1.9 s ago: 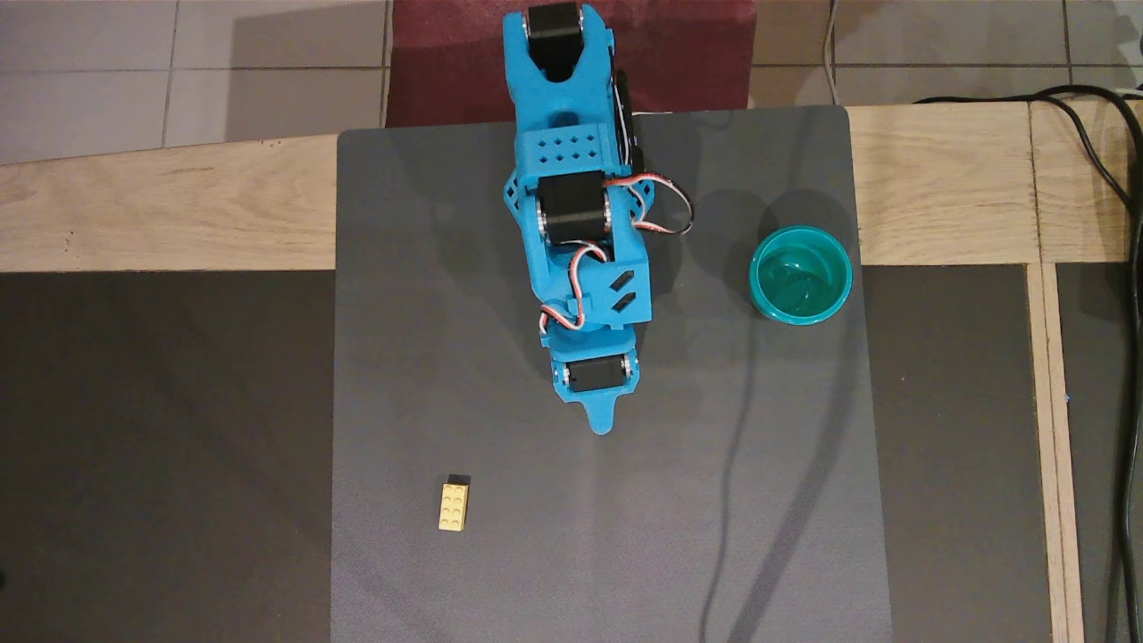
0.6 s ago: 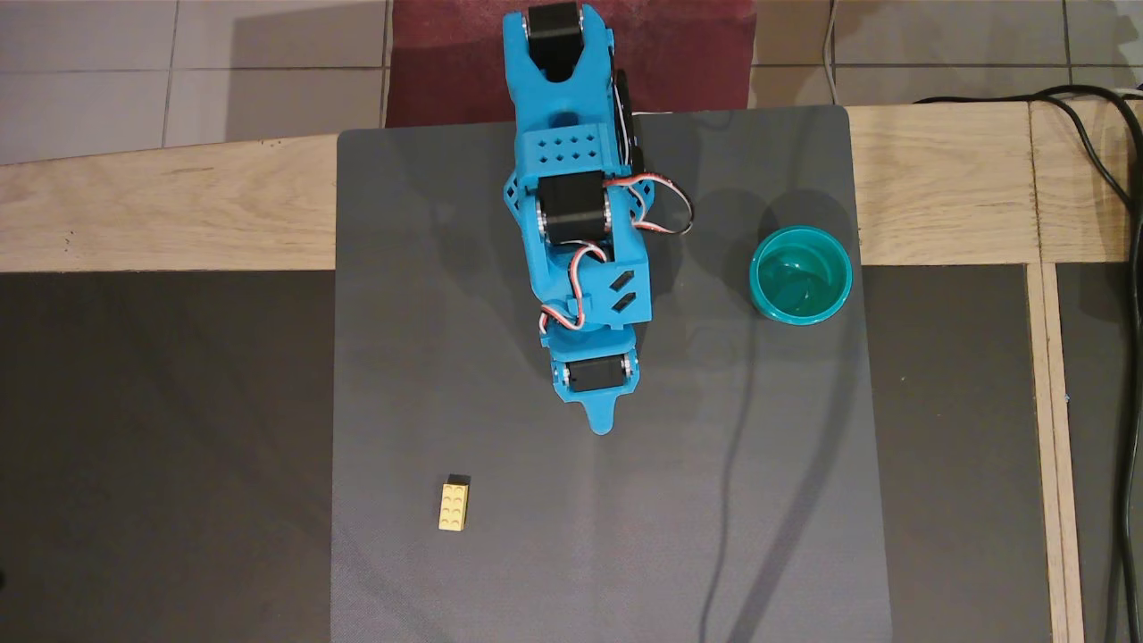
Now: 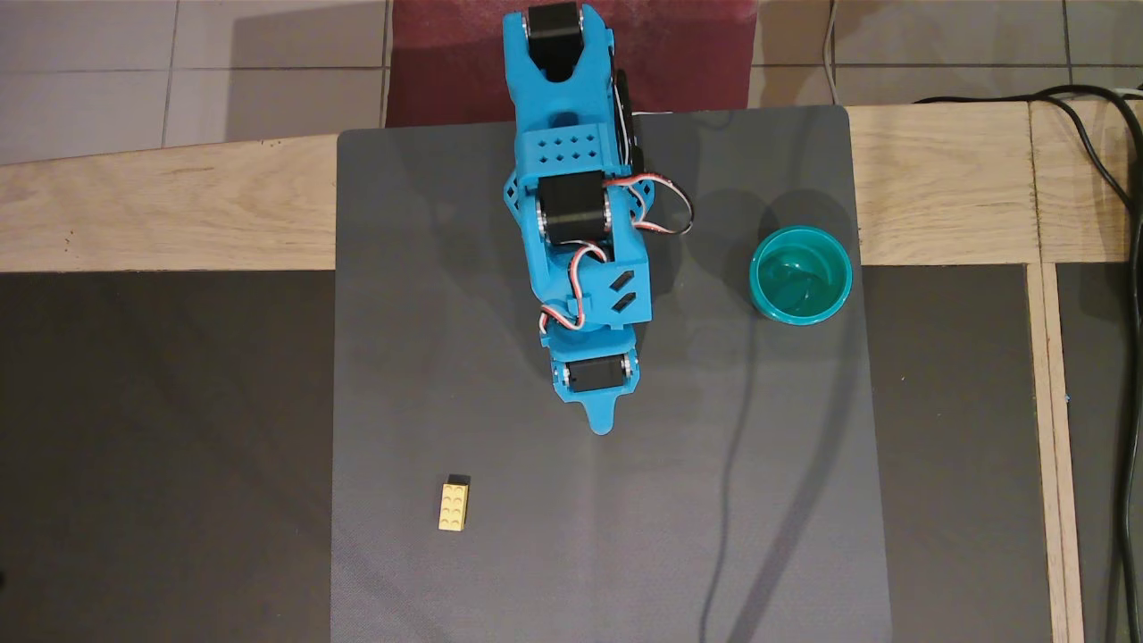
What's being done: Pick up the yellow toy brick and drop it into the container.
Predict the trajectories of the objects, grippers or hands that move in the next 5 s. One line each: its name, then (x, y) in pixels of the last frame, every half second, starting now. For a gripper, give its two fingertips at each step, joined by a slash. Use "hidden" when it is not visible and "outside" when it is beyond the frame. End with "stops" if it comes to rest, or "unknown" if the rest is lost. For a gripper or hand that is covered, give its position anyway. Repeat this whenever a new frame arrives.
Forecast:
blue robot gripper: (602, 432)/(600, 425) (589, 489)/(585, 483) (576, 547)/(570, 541) (563, 604)/(555, 598) (476, 561)/(459, 552) (468, 512)/(439, 506) (488, 509)/(428, 497) (484, 498)/(429, 491) (479, 499)/(432, 494) (475, 505)/(435, 500) (469, 503)/(436, 499)

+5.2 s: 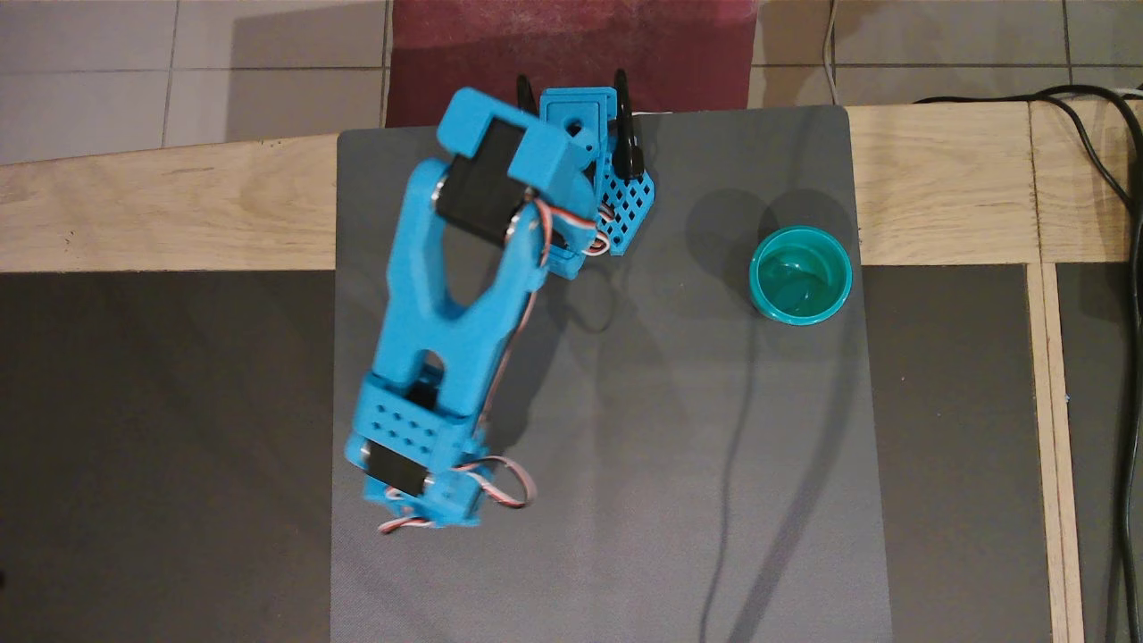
yellow toy brick: hidden (646, 443) (807, 305) (832, 276) (821, 278) (800, 284) (790, 285) stops
blue robot gripper: (466, 500)/(436, 497) (657, 432)/(630, 446) (809, 291)/(805, 316) (825, 264)/(836, 280) (819, 251)/(836, 272) (766, 260)/(785, 280) (653, 320)/(659, 319) (591, 392)/(589, 380) (604, 482)/(602, 472) (607, 459)/(605, 450) (607, 457)/(605, 448)

